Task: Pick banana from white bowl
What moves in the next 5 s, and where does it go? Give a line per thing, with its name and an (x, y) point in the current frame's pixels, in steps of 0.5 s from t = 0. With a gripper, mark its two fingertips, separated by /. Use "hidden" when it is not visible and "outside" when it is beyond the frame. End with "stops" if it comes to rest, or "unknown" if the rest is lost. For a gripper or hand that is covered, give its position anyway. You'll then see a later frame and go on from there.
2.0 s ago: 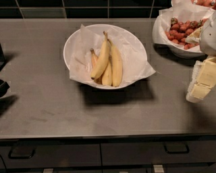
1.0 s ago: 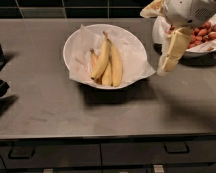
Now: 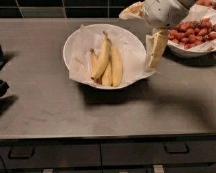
robot gripper: (120, 16)/(148, 70) (110, 19)/(138, 69) (110, 23)/(135, 71) (105, 23)/(129, 67) (101, 23)/(123, 64) (95, 22)/(119, 63) (93, 24)/(116, 65) (95, 32)/(112, 68) (95, 42)/(105, 63) (94, 42)/(106, 65) (94, 42)/(108, 70)

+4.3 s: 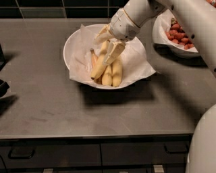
yellow banana: (102, 58) (102, 58) (102, 58) (102, 58) (102, 58) (101, 59) (100, 60) (99, 61) (96, 63) (105, 58) (115, 49)
robot gripper: (94, 42)/(105, 64) (94, 42)/(108, 68) (94, 43)/(109, 71) (93, 45)/(108, 73) (91, 47)/(106, 74) (91, 52)/(104, 74) (91, 56)/(102, 74) (91, 60)/(99, 73) (90, 61)/(95, 71) (100, 55)/(104, 65) (111, 45)/(111, 59)

